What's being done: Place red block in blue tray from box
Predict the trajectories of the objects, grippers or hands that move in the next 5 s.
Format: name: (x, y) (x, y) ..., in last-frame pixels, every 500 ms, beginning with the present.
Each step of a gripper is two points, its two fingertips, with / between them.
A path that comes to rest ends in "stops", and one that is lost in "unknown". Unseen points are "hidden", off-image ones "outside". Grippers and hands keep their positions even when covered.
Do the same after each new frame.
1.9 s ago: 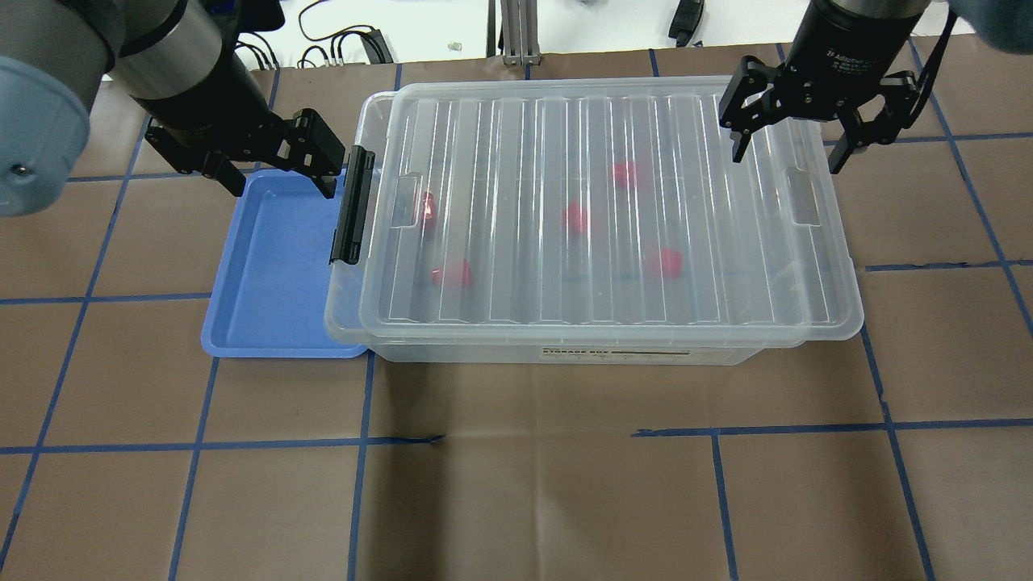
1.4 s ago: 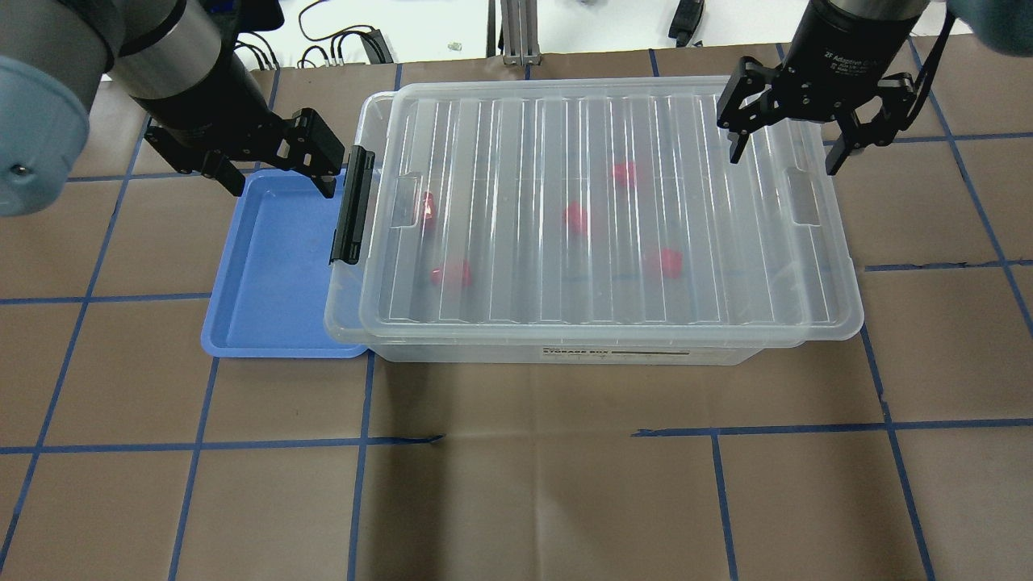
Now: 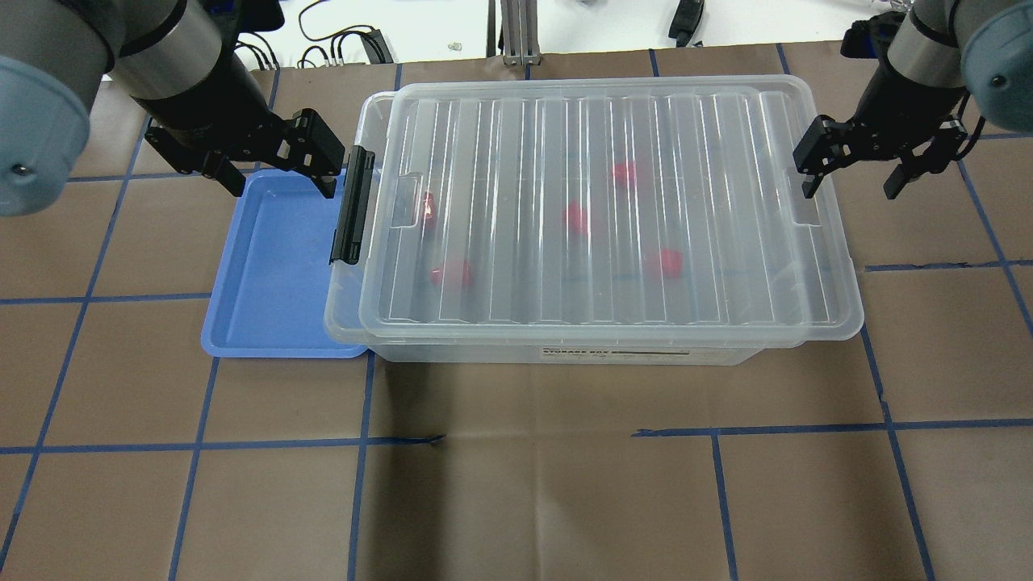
clear plastic box lid: (605, 207) (605, 207) (623, 207) (651, 207) (679, 207) (713, 207) (748, 208) (776, 210) stops
robot's left gripper: (246, 189)/(329, 190) (246, 190)/(329, 191) (247, 190)/(329, 191) (249, 186)/(328, 196) (263, 175)/(321, 216) (288, 172)/(302, 238) (289, 173)/(275, 240) (359, 161)/(347, 222) (424, 182)/(411, 236) (446, 217)/(434, 265) (452, 245)/(441, 288)
robot's right gripper: (807, 192)/(883, 193) (817, 221)/(889, 222) (823, 229)/(894, 229) (849, 230)/(919, 222) (897, 232)/(969, 223) (943, 237)/(1016, 229) (981, 240)/outside (1016, 247)/outside (1031, 216)/outside (971, 164)/outside (820, 125)/(914, 135)

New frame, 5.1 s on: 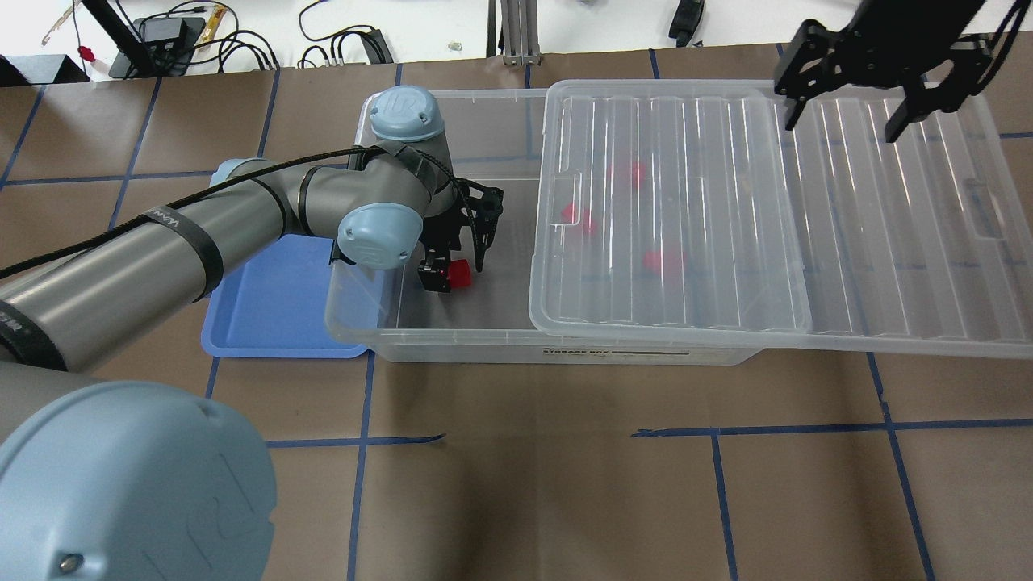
clear plastic box lid: (780, 210) (780, 210) (780, 210) (780, 210) (780, 210) (780, 210) (780, 210) (780, 210) (780, 210) (763, 210) (737, 208)
red block: (452, 274) (455, 257) (426, 213) (343, 189) (296, 211) (294, 253) (303, 274) (307, 284) stops
robot's left gripper: (452, 249)/(443, 288) (450, 251)/(446, 269) (422, 209)/(418, 230) (334, 182)/(332, 204) (281, 206)/(277, 227) (294, 254)/(290, 273) (304, 273)/(300, 291) (306, 264)/(297, 299) (295, 233)/(284, 277) (300, 195)/(295, 246) (285, 180)/(295, 238)
robot's right gripper: (792, 126)/(885, 137) (737, 142)/(829, 153) (735, 146)/(826, 157) (735, 147)/(826, 158) (778, 139)/(869, 148) (951, 142)/outside outside outside outside (1013, 246)/outside (988, 238)/outside

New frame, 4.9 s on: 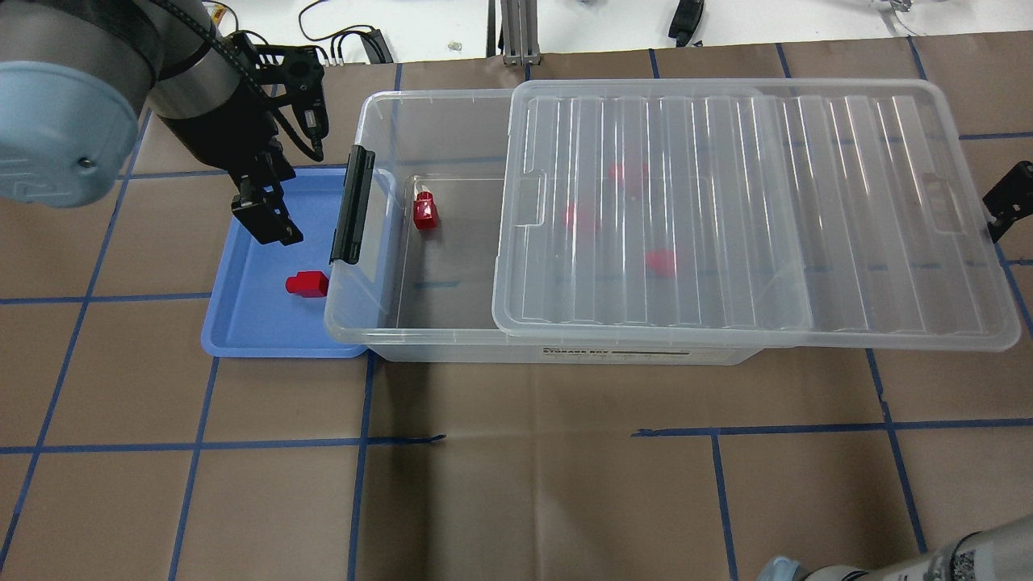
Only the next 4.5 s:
clear plastic box lid: (741, 208) (711, 207) (675, 207) (640, 207) (610, 207) stops
robot's left gripper: (288, 183)/(296, 240) (263, 164)/(307, 210) (236, 169)/(315, 179) (226, 177)/(310, 176) stops
robot's right gripper: (991, 239)/outside (961, 231)/outside (930, 234)/(1002, 234) (889, 235)/(961, 234) (850, 231)/(920, 229) (831, 225)/(900, 221) (815, 187)/(890, 183) (753, 151)/(837, 152) (714, 166)/(802, 170) (725, 175)/(813, 179)

